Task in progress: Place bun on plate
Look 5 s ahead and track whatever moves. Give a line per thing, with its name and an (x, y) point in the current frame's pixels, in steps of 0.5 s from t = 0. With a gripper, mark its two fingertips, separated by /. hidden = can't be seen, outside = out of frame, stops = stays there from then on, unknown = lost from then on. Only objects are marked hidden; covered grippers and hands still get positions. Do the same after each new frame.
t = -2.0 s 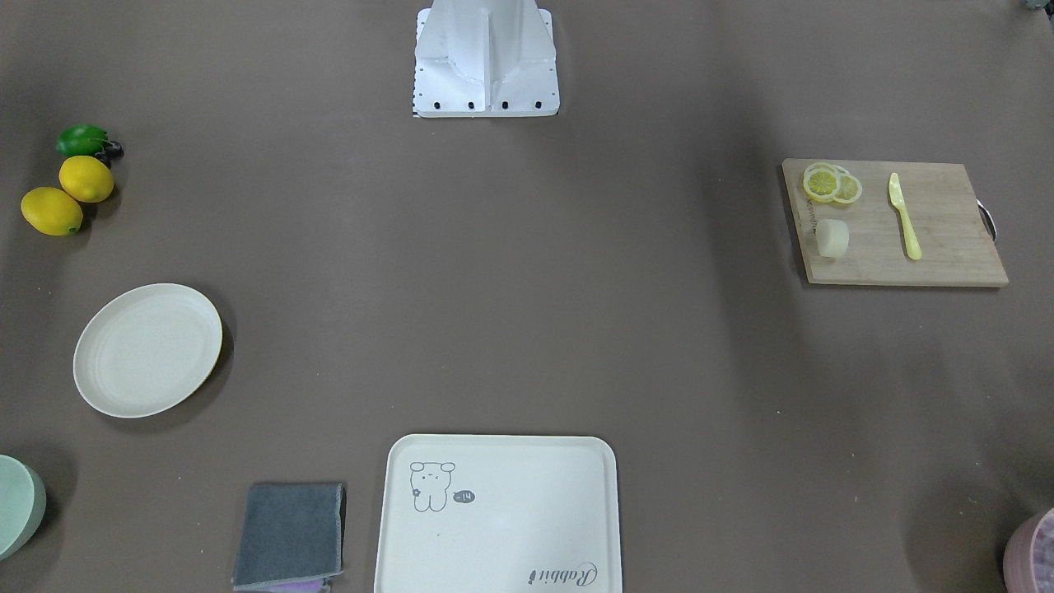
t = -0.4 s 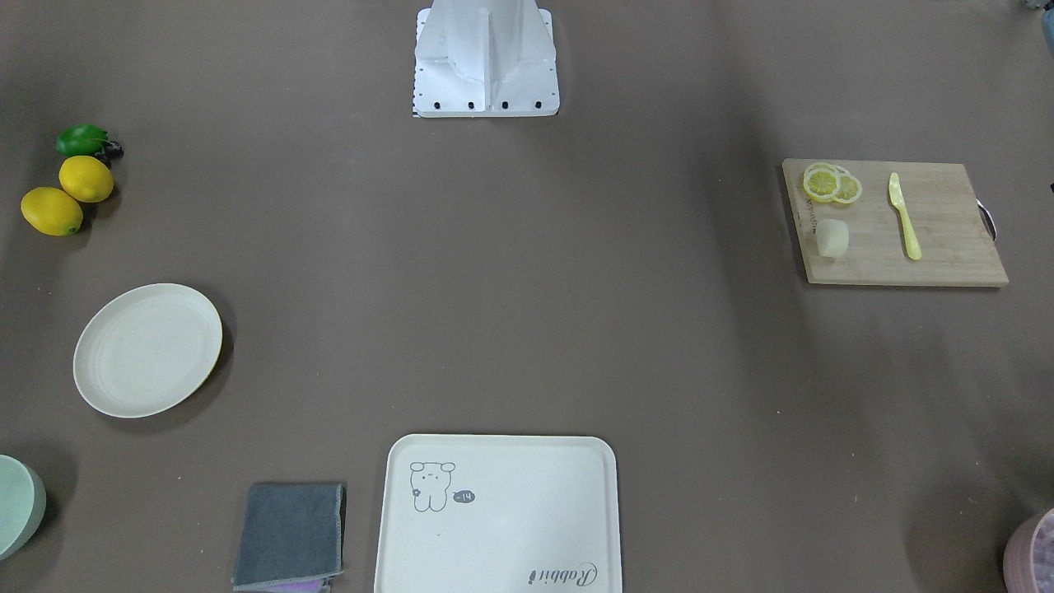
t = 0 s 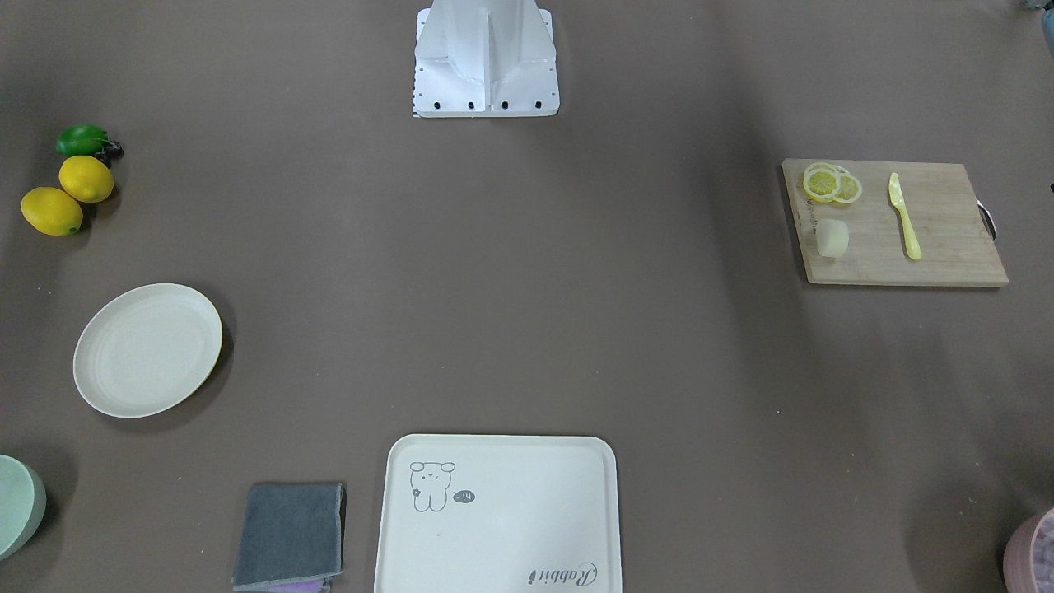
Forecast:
robot's left gripper: outside outside outside/(1028, 205) (962, 240)/(906, 238) (894, 242)/(842, 240) (873, 240)/(823, 235) (859, 237)/(809, 232) (861, 232)/(810, 227) stops
robot's right gripper: outside outside outside outside outside outside outside (50, 306)/outside (87, 338)/(38, 347) (99, 349)/(61, 354) (88, 350)/(85, 351)

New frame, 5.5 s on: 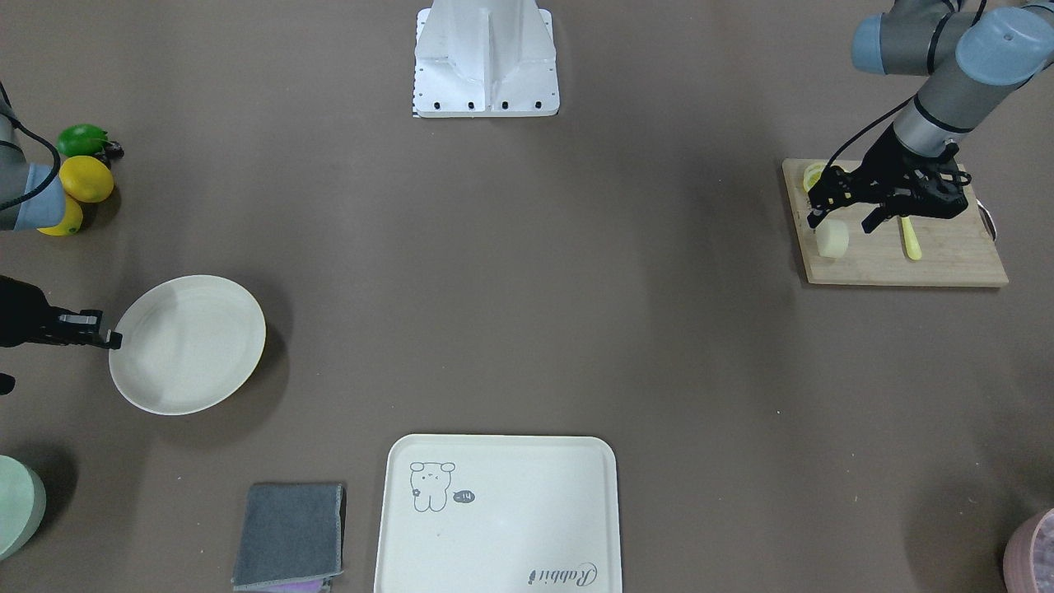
round cream plate: (188, 344) (294, 307) (400, 270) (462, 247) (475, 240) stops
small pale bun: (832, 237) (832, 237) (832, 237) (832, 237) (832, 237) (831, 238) (826, 240) (815, 242) (761, 244) (658, 236) (539, 225)
robot's left gripper: (862, 230)/(811, 225) (850, 227)/(801, 223) (852, 226)/(803, 223) (856, 228)/(808, 226) (847, 233)/(811, 232) (842, 236)/(814, 235) (837, 237)/(817, 236) (828, 238)/(807, 237) (776, 247)/(754, 246) (665, 232)/(643, 232) (548, 222)/(525, 224)
robot's right gripper: (121, 340)/(119, 341) (236, 287)/(234, 287) (358, 256)/(356, 256) (407, 243)/(405, 243) (418, 237)/(416, 237) (422, 233)/(420, 233) (432, 232)/(418, 233) (438, 227)/(389, 230) (361, 245)/(309, 249) (285, 266)/(231, 272) (242, 276)/(186, 282)

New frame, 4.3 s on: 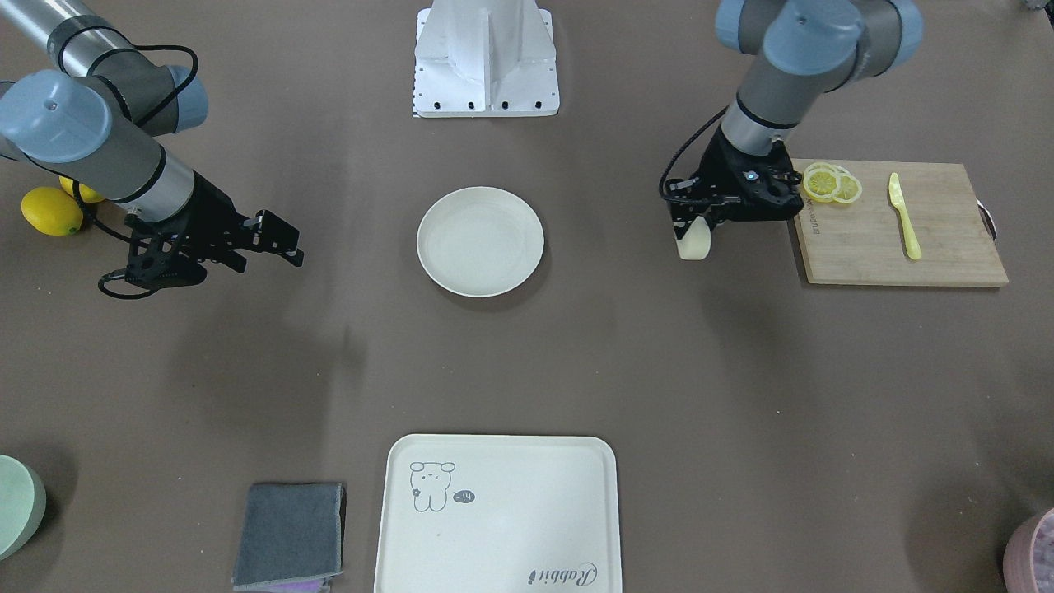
small pale bun: (693, 239) (575, 228) (516, 227) (498, 232) (480, 236) stops
robot's left gripper: (702, 236)/(681, 237) (577, 223)/(555, 224) (497, 226)/(475, 228) (487, 231)/(465, 234) (503, 230)/(459, 235) (626, 240)/(569, 238) (856, 264)/(793, 253) (1035, 237)/(972, 224) outside/(998, 208) stops
robot's right gripper: (304, 261)/(250, 266) (253, 273)/(198, 278) (217, 279)/(161, 285) (211, 282)/(155, 288) (207, 283)/(150, 288) (140, 293)/(79, 301) (23, 292)/outside outside outside stops

